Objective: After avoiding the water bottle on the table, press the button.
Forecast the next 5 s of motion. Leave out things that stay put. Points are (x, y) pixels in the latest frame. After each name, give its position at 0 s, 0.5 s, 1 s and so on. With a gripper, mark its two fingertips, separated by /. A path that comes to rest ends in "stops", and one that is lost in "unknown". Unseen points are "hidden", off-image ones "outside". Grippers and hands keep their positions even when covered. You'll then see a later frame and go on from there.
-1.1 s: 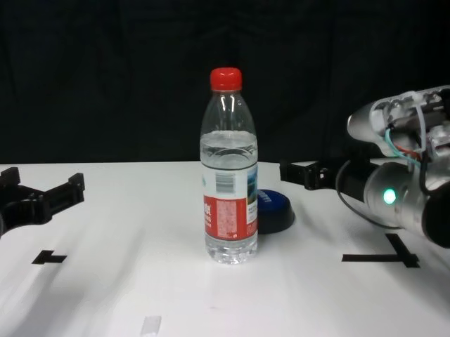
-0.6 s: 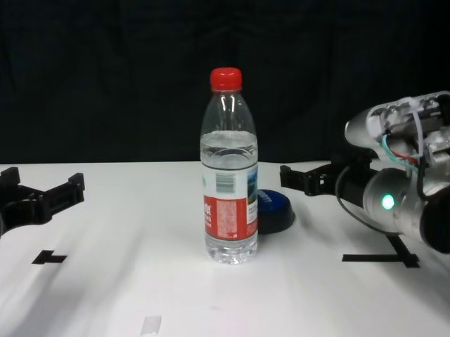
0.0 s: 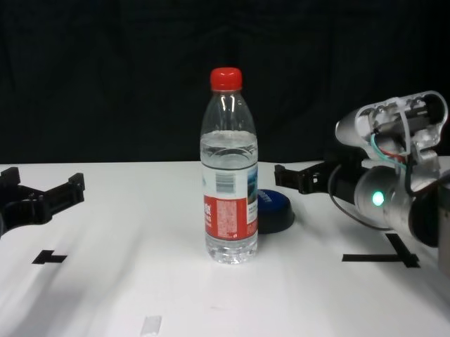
robot's right gripper: (273, 161)/(319, 150) (268, 160)/(313, 149) (263, 166)/(308, 154) (263, 172)/(309, 159) (264, 179)/(309, 165) (263, 184)/(308, 170) (263, 187)/(307, 173) (265, 175)/(310, 161) (273, 157)/(321, 144) (287, 154)/(337, 142) (296, 160)/(348, 150)

